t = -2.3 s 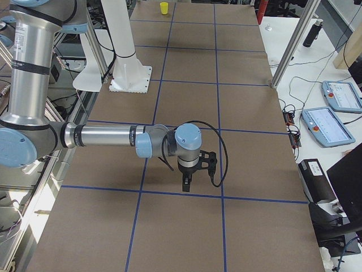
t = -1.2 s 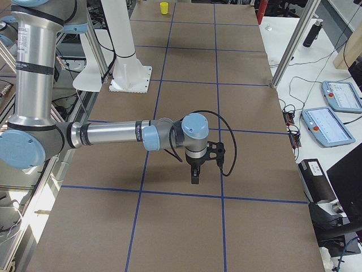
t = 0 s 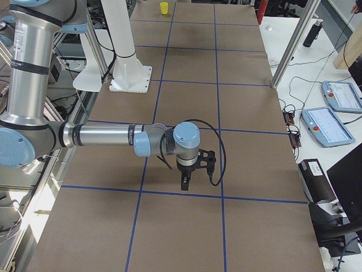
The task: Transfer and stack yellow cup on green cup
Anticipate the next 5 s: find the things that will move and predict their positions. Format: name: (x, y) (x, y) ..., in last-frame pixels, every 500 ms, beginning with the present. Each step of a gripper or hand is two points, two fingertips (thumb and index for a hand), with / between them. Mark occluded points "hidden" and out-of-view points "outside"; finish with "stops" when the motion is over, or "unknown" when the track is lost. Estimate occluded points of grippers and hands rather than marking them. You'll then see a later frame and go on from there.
human hand: outside outside (349, 19)/(344, 16) (348, 19)/(343, 17) (347, 19)/(342, 17) (346, 18)/(340, 16) (344, 18)/(339, 15) (343, 17)/(339, 15) (344, 16)/(340, 13) (348, 14)/(344, 10) (352, 11)/(349, 7)
robot's left gripper: outside/(182, 1) outside/(176, 3) (164, 8)/(173, 11) (162, 11)/(171, 13) (161, 13)/(170, 14) (161, 15)/(170, 16) (161, 13)/(170, 14) (161, 12)/(169, 12) (160, 11)/(168, 12) (160, 9)/(167, 10) (160, 4)/(167, 5)

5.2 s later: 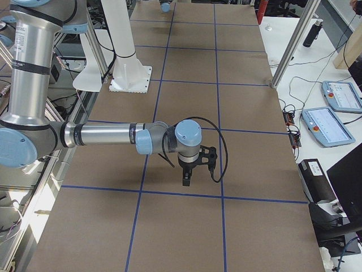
yellow cup: hidden hidden hidden hidden (240, 14) (234, 25) (224, 43) (211, 51) (203, 51) (201, 49) (199, 48)
robot's left gripper: (160, 0)/(166, 2) (168, 2)/(174, 5) (195, 3)/(201, 7) (217, 6)/(223, 10) (234, 12)/(239, 16) (239, 27)/(242, 31) (229, 47)/(228, 51) (213, 58)/(208, 59) (203, 58)/(195, 58) (201, 57)/(194, 56) (201, 55)/(193, 54)
robot's right gripper: (189, 163)/(187, 182) (191, 160)/(189, 179) (192, 161)/(190, 180) (192, 161)/(190, 180) (194, 158)/(193, 177) (202, 150)/(202, 168) (208, 140)/(209, 157) (211, 129)/(213, 146) (210, 98)/(214, 113) (208, 73)/(211, 86) (204, 58)/(206, 72)

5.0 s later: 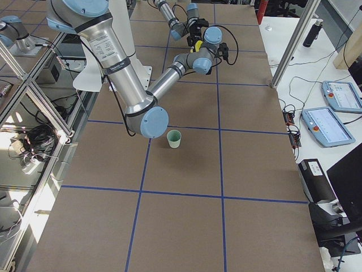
robot's right gripper: (204, 59)/(206, 73) (201, 52)/(203, 65) (201, 47)/(202, 60) (200, 48)/(199, 60) (196, 49)/(196, 61) (194, 50)/(194, 61) (194, 52)/(193, 59) (193, 53)/(193, 59) (193, 55)/(193, 57) stops

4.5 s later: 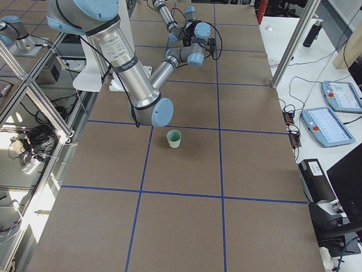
yellow cup: hidden hidden hidden hidden hidden hidden hidden (223, 70) (214, 84) (205, 99) (196, 112)
robot's left gripper: (196, 57)/(188, 55) (196, 57)/(188, 55) (196, 57)/(188, 55) (198, 56)/(186, 54) (198, 56)/(186, 53) (198, 56)/(187, 53) (199, 56)/(189, 53) (207, 48)/(198, 47) (215, 36)/(209, 38) (223, 24)/(217, 30) (219, 14)/(216, 21)
robot's right gripper: (193, 55)/(193, 57) (193, 56)/(193, 58) (193, 57)/(193, 59) (193, 57)/(193, 58) (193, 57)/(193, 58) (197, 62)/(197, 63) (209, 69)/(209, 70) (223, 76)/(223, 77) (215, 86)/(215, 87) (204, 102)/(204, 102) (200, 113)/(201, 113)

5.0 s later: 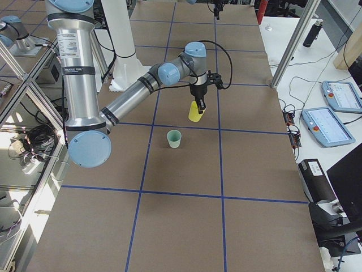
yellow cup: (196, 112) (193, 118) (189, 123) (186, 125) (182, 127) (181, 128) (179, 130) (178, 131) (173, 137) (173, 137) hidden
robot's left gripper: (220, 15)/(216, 22) (211, 6)/(210, 12) (207, 5)/(205, 10) (207, 4)/(205, 10) (207, 4)/(206, 10) (207, 4)/(206, 10) (207, 4)/(206, 10) (207, 4)/(206, 10) (207, 4)/(206, 10) (208, 4)/(206, 10) outside/(209, 4)
robot's right gripper: (201, 112)/(201, 113) (198, 117)/(198, 118) (193, 125)/(193, 126) (188, 127)/(188, 128) (186, 129)/(186, 130) (185, 130)/(185, 131) (183, 132)/(183, 133) (182, 133)/(182, 134) (181, 131)/(181, 135) (180, 128)/(182, 140) (187, 150)/(190, 166)

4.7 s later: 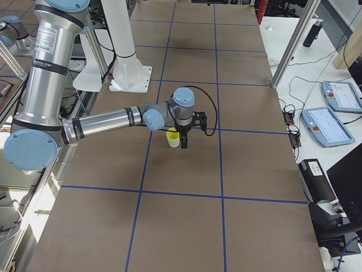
robot's left gripper: (209, 3)/(207, 9) outside/(209, 0) outside outside outside outside outside outside outside outside outside
robot's right gripper: (182, 132)/(184, 147) (188, 158)/(191, 175) (191, 167)/(192, 186) (188, 168)/(187, 187) (188, 165)/(185, 185) (188, 160)/(184, 180) (188, 161)/(184, 181) (188, 168)/(185, 188) (190, 162)/(187, 182) (188, 159)/(185, 178) (187, 163)/(184, 182)

